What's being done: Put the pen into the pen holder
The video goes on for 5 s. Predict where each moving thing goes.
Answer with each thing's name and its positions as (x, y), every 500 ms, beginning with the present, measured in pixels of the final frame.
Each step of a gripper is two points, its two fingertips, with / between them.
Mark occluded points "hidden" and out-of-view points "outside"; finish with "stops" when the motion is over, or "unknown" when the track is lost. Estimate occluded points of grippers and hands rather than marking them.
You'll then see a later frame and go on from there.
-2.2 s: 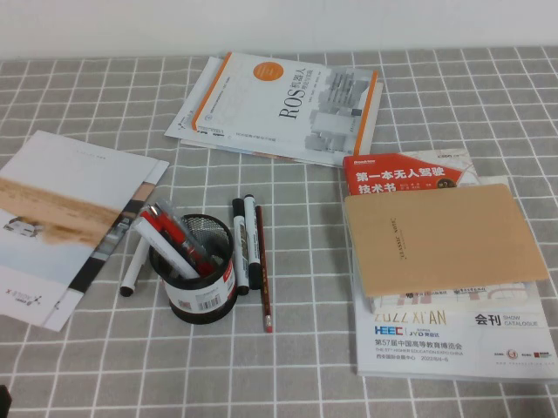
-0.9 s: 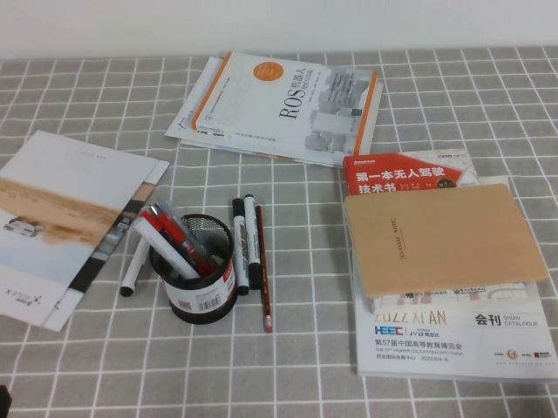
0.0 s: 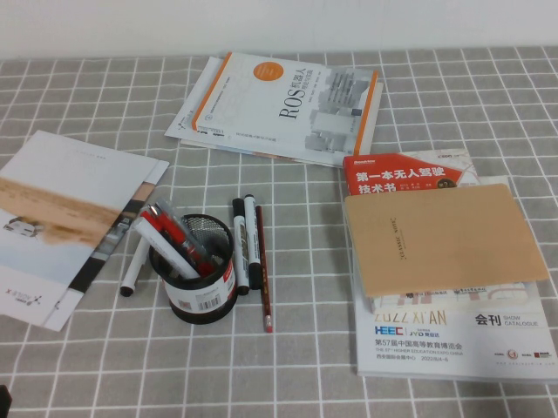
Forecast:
red pencil with eraser: (264, 268) (264, 268) (264, 268) (264, 268) (264, 268) (264, 268) (264, 268) (264, 268) (264, 268) (266, 268) (277, 268)
robot's right gripper: outside outside outside (458, 269)/(458, 269) (320, 302)/(333, 295) (261, 340)/(286, 323) (267, 310)/(293, 295) (266, 206)/(295, 201) (270, 226)/(296, 221) (260, 222)/(283, 219) (260, 232)/(282, 228)

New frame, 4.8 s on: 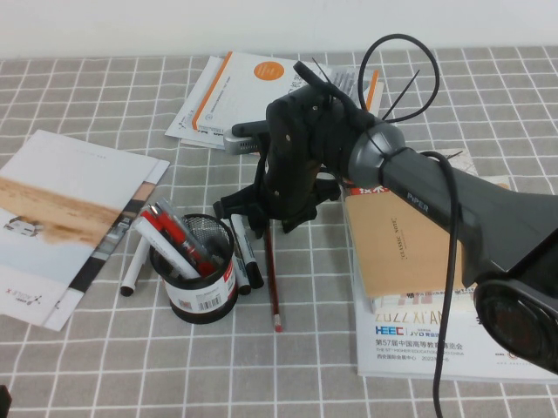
red pencil with eraser: (272, 268) (284, 266) (309, 189) (252, 120) (215, 154) (191, 190) (186, 220) stops
robot's right gripper: (260, 231)/(282, 227) (276, 233)/(280, 232) (296, 143)/(298, 143) (247, 75)/(248, 75) (196, 103)/(197, 103) (184, 148)/(188, 145) (184, 128)/(205, 115) (335, 131)/(335, 131) (518, 225)/(518, 225) outside outside

